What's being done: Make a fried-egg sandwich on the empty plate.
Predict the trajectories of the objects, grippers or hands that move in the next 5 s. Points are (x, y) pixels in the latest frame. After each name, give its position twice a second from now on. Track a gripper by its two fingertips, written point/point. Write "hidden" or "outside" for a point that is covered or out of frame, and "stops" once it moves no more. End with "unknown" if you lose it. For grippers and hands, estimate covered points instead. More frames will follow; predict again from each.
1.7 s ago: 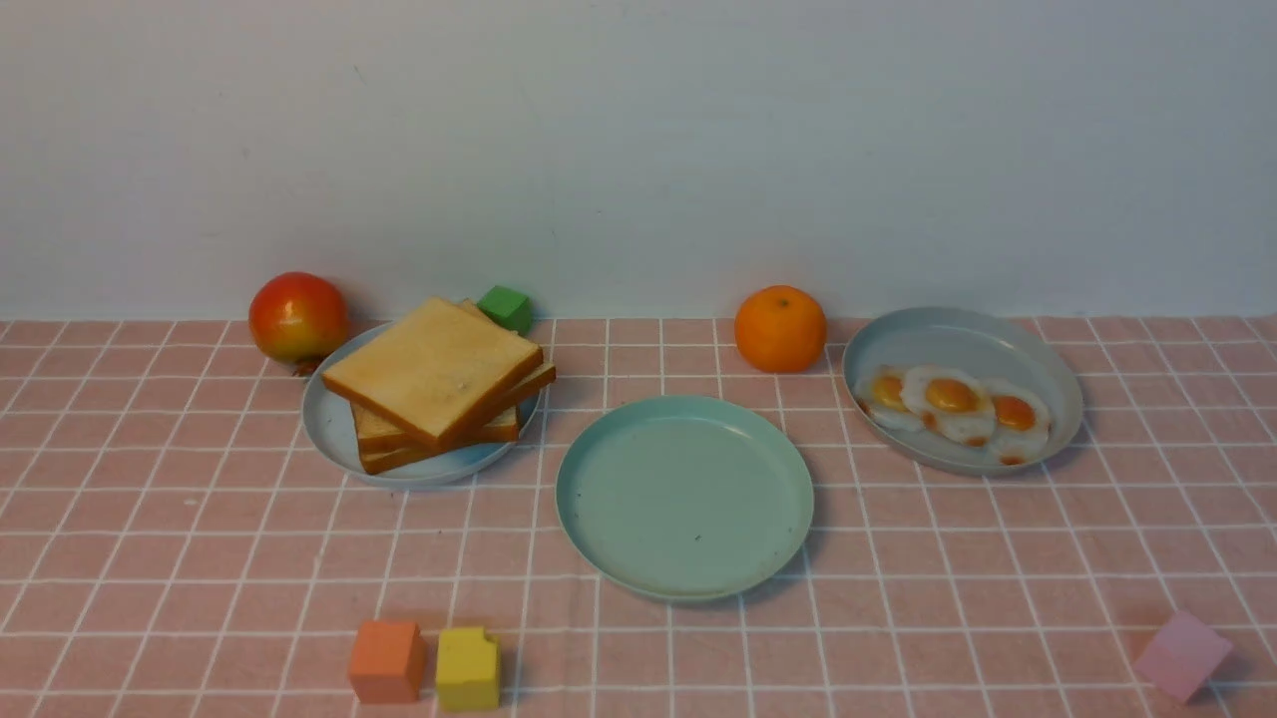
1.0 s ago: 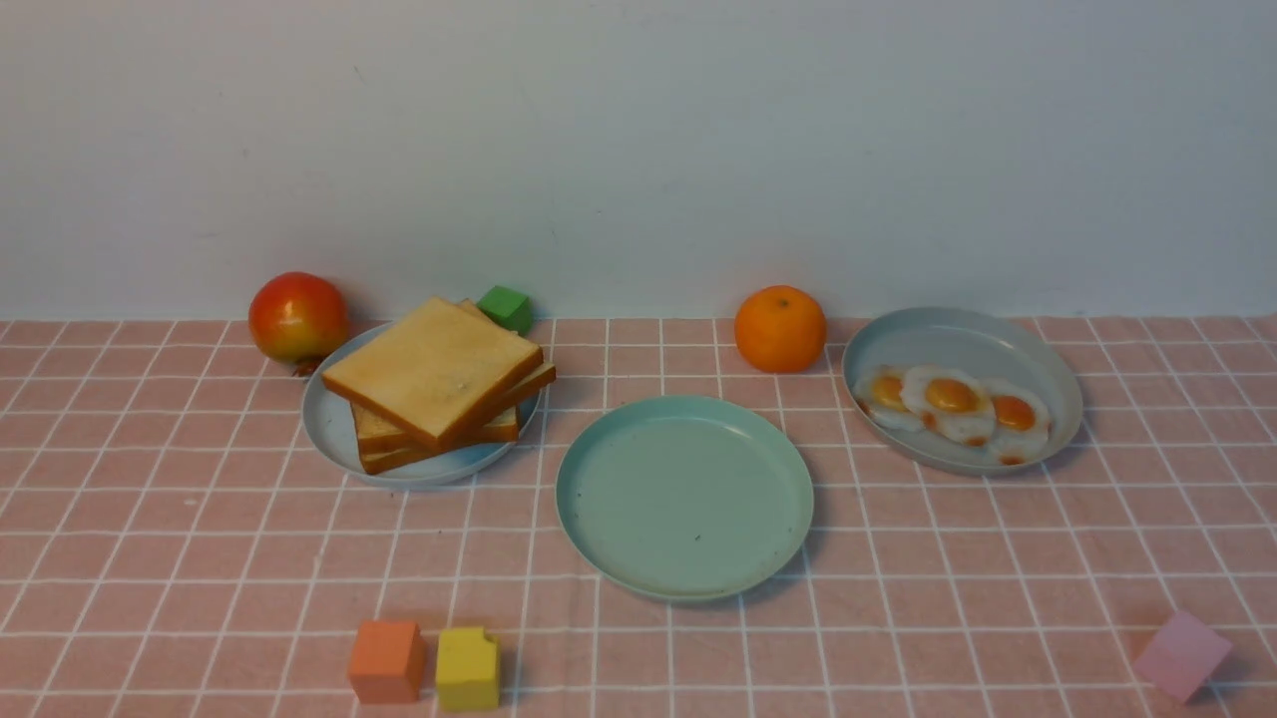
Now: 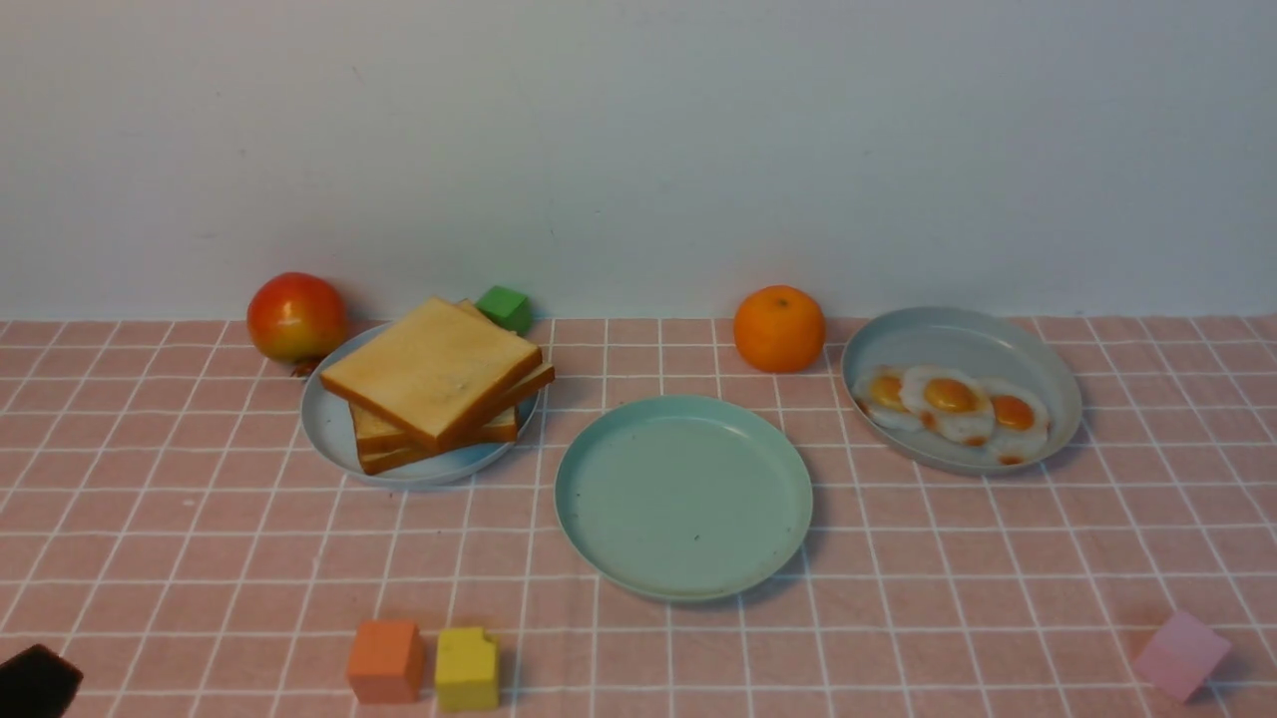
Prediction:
toast slice: (433, 371) (433, 371) (432, 372) (430, 375) (460, 388) (537, 415) (614, 442) (652, 464) (664, 483) (676, 503) (676, 503)
red-yellow pomegranate: (299, 321) (299, 321) (299, 321) (299, 321) (299, 321) hidden hidden hidden hidden hidden (265, 317)
robot's left gripper: (32, 676)/(35, 668) (234, 610)/(236, 609) (430, 438)/(432, 438) (460, 361)/(501, 374) (458, 366)/(508, 389) (484, 378)/(486, 378) (604, 314)/(605, 315) (734, 482)/(735, 484) (728, 482)/(757, 506) (725, 404)/(790, 432) (608, 409)/(610, 410)
robot's right gripper: outside outside outside outside outside outside outside outside outside outside (1114, 498)/(1132, 488)

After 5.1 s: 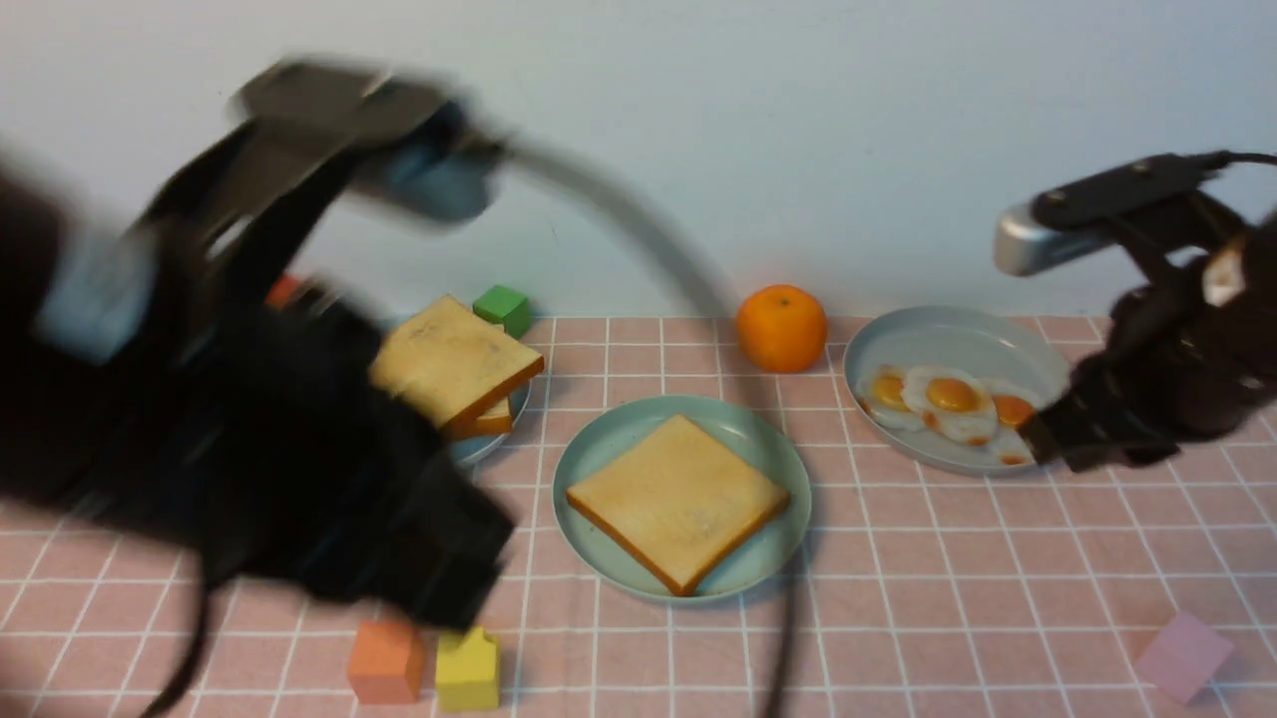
fried egg: (950, 401) (950, 401) (951, 404) (955, 408) hidden hidden hidden hidden hidden (680, 511) (680, 511)
robot's left gripper: (509, 523)/(511, 524) (350, 613)/(352, 615) (351, 617)/(353, 618) (361, 623)/(364, 624) (364, 628)/(366, 629) (343, 641)/(345, 642) (339, 654)/(341, 655) (339, 654)/(341, 655) (356, 694)/(358, 695) (443, 438)/(445, 438) (474, 360)/(498, 366)
robot's right gripper: (1062, 456)/(1079, 446) (958, 410)/(993, 373) (927, 448)/(965, 386) (931, 433)/(952, 396) (974, 393)/(983, 378) (783, 348)/(793, 328) (676, 505)/(682, 485) (677, 520)/(688, 484) (698, 481)/(745, 396) (1176, 545)/(1177, 544) (1248, 609)/(1250, 607)

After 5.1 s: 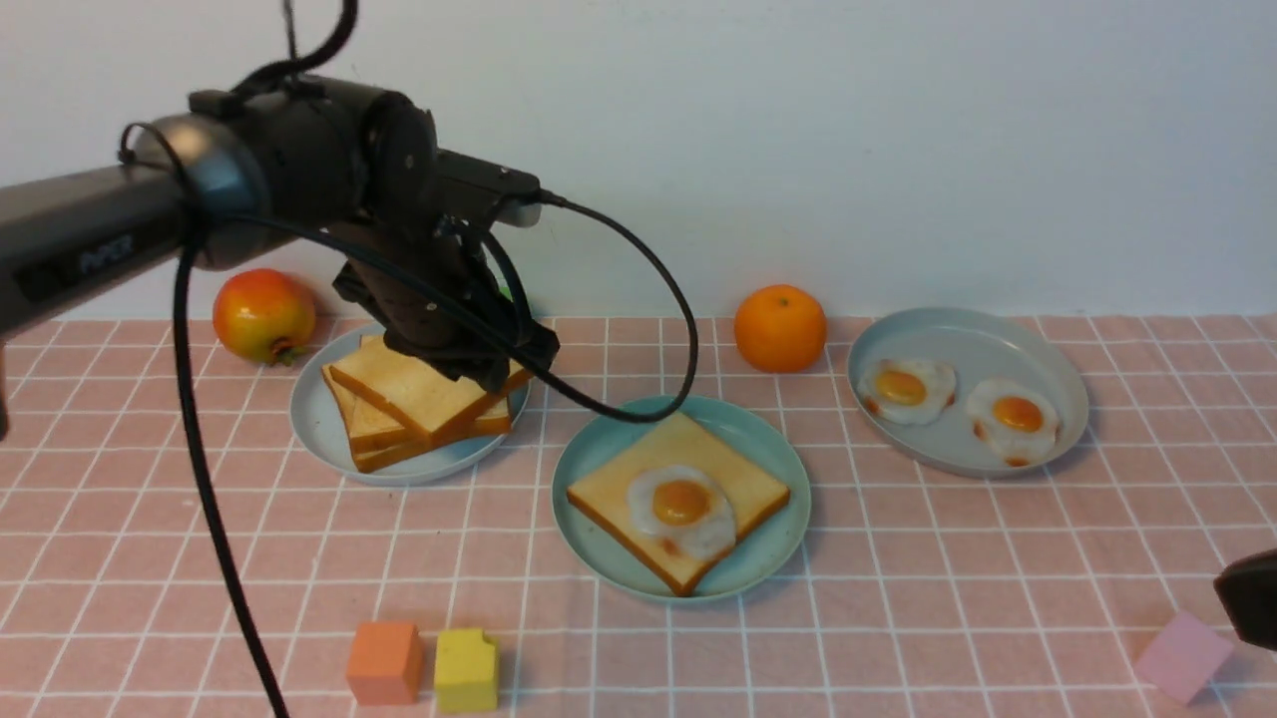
toast slice: (435, 373) (435, 373) (419, 367) (592, 437) (662, 466) (671, 474) stops
robot's left gripper: (470, 364)/(506, 374) (463, 376)/(508, 396) (479, 375)/(492, 382) (648, 389)/(658, 396) (731, 472)/(740, 480) (733, 487)/(752, 503) (743, 464)/(776, 485) (521, 403)/(523, 405) (224, 686)/(226, 688) outside outside
robot's right gripper: (1240, 603)/(1243, 600) (1230, 601)/(1234, 597) (1231, 603)/(1238, 596) outside outside outside outside outside outside outside outside

